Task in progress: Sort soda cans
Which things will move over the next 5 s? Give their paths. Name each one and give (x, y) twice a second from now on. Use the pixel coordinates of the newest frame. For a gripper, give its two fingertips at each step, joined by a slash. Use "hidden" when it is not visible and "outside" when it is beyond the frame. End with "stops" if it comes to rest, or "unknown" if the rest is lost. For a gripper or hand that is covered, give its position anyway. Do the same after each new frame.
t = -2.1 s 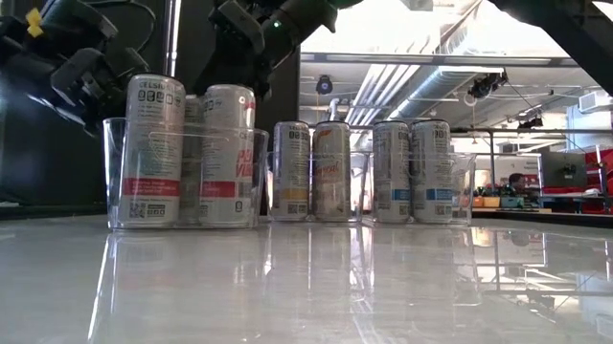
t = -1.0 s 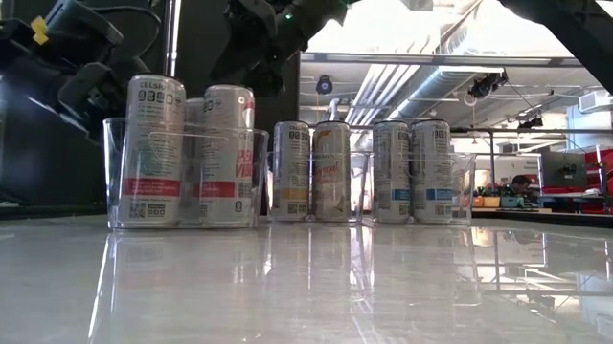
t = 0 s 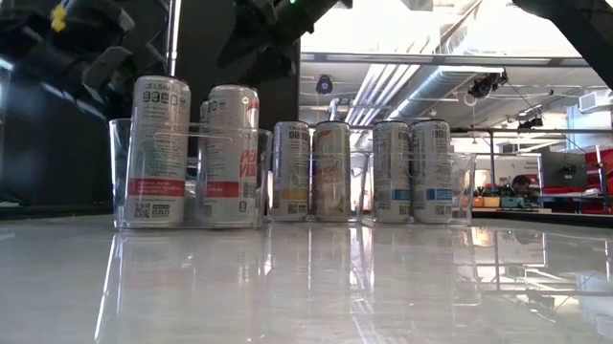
white and red Peach Vibe can: (158, 152) (158, 152) (157, 152) (157, 152) (157, 152) (142, 151) (116, 151) (89, 149) (66, 146) (55, 145) (46, 145)
white and red Peach Vibe can: (232, 156) (232, 156) (232, 156) (232, 156) (232, 156) (217, 155) (192, 153) (166, 150) (143, 146) (129, 144) (118, 143)
white and red Peach Vibe can: (219, 161) hidden hidden hidden hidden hidden hidden hidden hidden hidden (176, 151)
white and red Peach Vibe can: hidden hidden hidden (237, 164) hidden hidden hidden (212, 170) (212, 154) (205, 133) (197, 116)
clear plastic bin: (191, 176) (191, 176) (191, 176) (191, 176) (191, 176) (179, 176) (161, 176) (145, 177) (138, 176) (131, 175) (125, 174)
robot's left gripper: (189, 132)/(189, 132) (187, 102)/(188, 100) (166, 166)/(181, 156) (171, 194)/(192, 192) (169, 205)/(184, 206) (170, 189)/(182, 189) (174, 176)/(182, 178) (164, 173)/(166, 177) (171, 148)/(169, 150) (176, 126)/(170, 126) (174, 107)/(167, 104)
robot's right gripper: (217, 64)/(233, 86) (314, 96)/(324, 100) (352, 107)/(362, 113) (353, 101)/(356, 113) (352, 97)/(355, 111) (348, 85)/(352, 104) (337, 63)/(340, 86) (300, 85)/(306, 108) (254, 53)/(268, 80) (238, 40)/(254, 69) (221, 18)/(238, 59)

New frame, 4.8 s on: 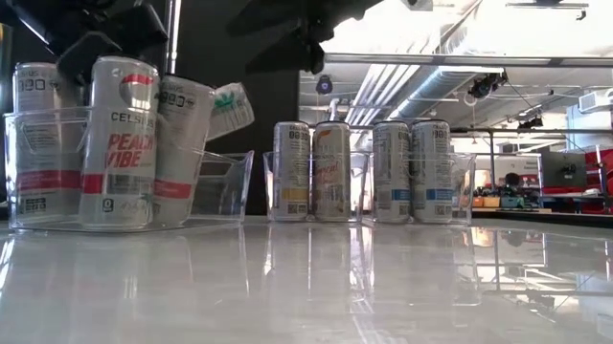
white and red Peach Vibe can: (48, 144) (44, 145) (47, 147) (56, 149) (60, 150) stops
white and red Peach Vibe can: (121, 143) (113, 143) (108, 143) stops
white and red Peach Vibe can: (178, 151) (173, 152) (169, 154) stops
white and red Peach Vibe can: (201, 120) (191, 109) (182, 93) (180, 73) (185, 55) (190, 40) (193, 36) (208, 39) (223, 48) (181, 59) (177, 135)
robot's left gripper: (175, 116)/(169, 114) (167, 91)/(162, 88) (157, 98)/(154, 92) (164, 68)/(164, 62) (171, 47)/(172, 43) (174, 37)/(174, 32) (180, 26)/(180, 18) (182, 27)/(181, 18) (140, 50)/(144, 32) (57, 99)/(72, 88) (99, 85)/(110, 71)
robot's right gripper: (231, 28)/(246, 65) (215, 8)/(235, 50) (212, 2)/(232, 46) (211, 3)/(231, 38) outside/(237, 34) outside/(220, 23) outside/(215, 5) outside/(213, 1) outside/(229, 16) (155, 23)/(170, 42) (158, 85)/(174, 97)

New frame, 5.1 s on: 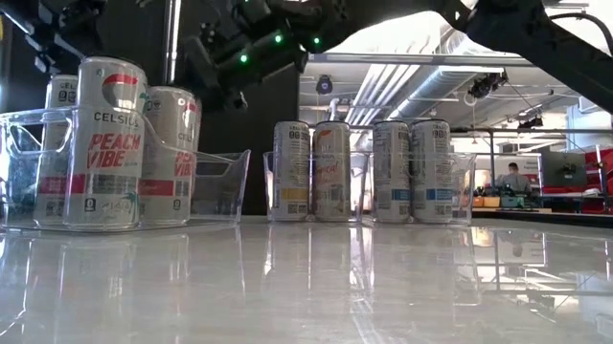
white and red Peach Vibe can: (63, 151) (63, 151) (63, 151) (63, 151) (63, 151) (63, 151) (63, 151) (61, 150) (51, 147) (41, 144) (41, 144)
robot's left gripper: (106, 80)/(116, 66) (116, 73)/(124, 58) (114, 75)/(121, 61) (113, 76)/(116, 62) (142, 59)/(130, 45) (167, 80)/(149, 71) (173, 114)/(156, 106) (158, 120)/(149, 113) (116, 107)/(112, 92) (110, 113)/(104, 87) (121, 40)/outside
robot's right gripper: (160, 93)/(176, 105) (149, 103)/(163, 117) (141, 108)/(157, 123) (139, 66)/(158, 88) (224, 47)/(232, 65) (319, 53)/(331, 72) (342, 63)/(350, 83) (343, 58)/(350, 80) (337, 50)/(345, 73) stops

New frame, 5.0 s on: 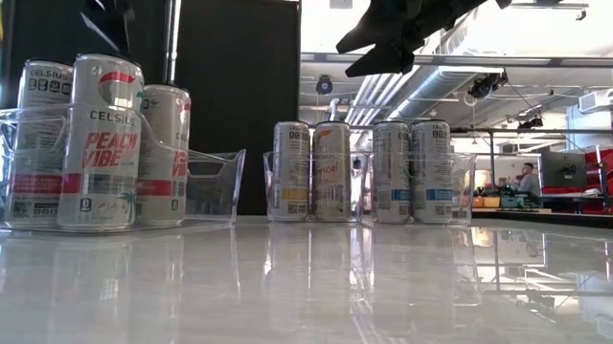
white and red Peach Vibe can: (41, 144) (41, 144) (41, 144) (43, 145) (100, 152) (154, 160) (180, 166) (191, 168) (192, 169) (196, 169) (198, 170)
white and red Peach Vibe can: (102, 142) (102, 142) (102, 142) (104, 142) (156, 150) (202, 160) (223, 166) (232, 169) stops
white and red Peach Vibe can: (162, 156) (162, 156) (162, 156) (163, 156) (195, 162) hidden hidden hidden hidden hidden (246, 175)
clear plastic bin: (113, 173) (113, 173) (113, 173) (115, 173) (152, 177) (185, 181) (201, 183) (208, 184) (209, 185) (213, 185) (216, 185)
robot's left gripper: (121, 40)/outside outside outside outside (85, 166)/(85, 166) (171, 172)/(171, 172) (202, 170)/(202, 170) (142, 155)/(142, 155) (100, 196)/(100, 196) (140, 179)/(140, 179) (141, 186)/(141, 186)
robot's right gripper: (337, 49)/(345, 73) (343, 32)/(349, 59) outside/(365, 32) outside/(372, 23) outside/(372, 23) outside/(372, 23) outside/(370, 34) (371, 6)/(377, 40) outside outside outside

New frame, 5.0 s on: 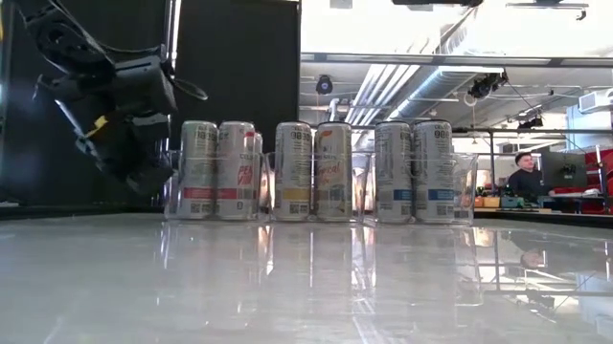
white and red Peach Vibe can: (198, 170) (198, 170) (198, 170) (186, 170) stops
white and red Peach Vibe can: (236, 170) (236, 170) (236, 170) (222, 170) stops
white and yellow Tropical Vibe can: (293, 171) (293, 171) (293, 171) (279, 172) stops
white and yellow Tropical Vibe can: (333, 171) (333, 171) (333, 171) (319, 172) stops
white and blue Celsius can: (394, 172) (394, 172) (394, 172) (379, 174) stops
white and blue Celsius can: (434, 172) (434, 172) (434, 172) (416, 173) stops
clear plastic bin: (216, 185) (216, 185) (216, 185) (203, 185) stops
clear plastic bin: (317, 187) (317, 187) (317, 187) (303, 188) stops
clear plastic bin: (420, 189) (420, 189) (420, 189) (404, 190) stops
robot's left gripper: (141, 186)/(141, 186) (118, 191)/(118, 192) (133, 188)/(133, 188) (138, 187)/(138, 187) (124, 173)/(124, 173) (147, 115)/(147, 115) (196, 30)/(196, 30) (143, 30)/(143, 30) outside (142, 48)/(142, 48) (142, 61)/(142, 61)
robot's right gripper: outside (517, 130)/(521, 130) (501, 173)/(506, 170) (454, 181)/(455, 178) (499, 175)/(501, 173) (531, 129)/(529, 130) (532, 35)/(532, 35) (527, 8)/(527, 8) (498, 20)/(498, 20) (493, 33)/(493, 33) (492, 78)/(492, 78)

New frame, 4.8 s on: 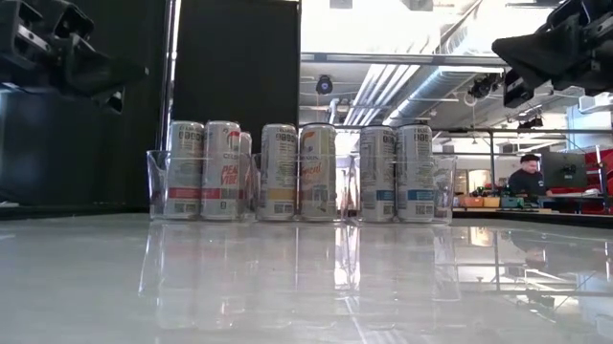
robot's right gripper: (493, 46)/(493, 46) (490, 98)/(490, 99) (495, 90)/(495, 90) (498, 76)/(498, 76) stops

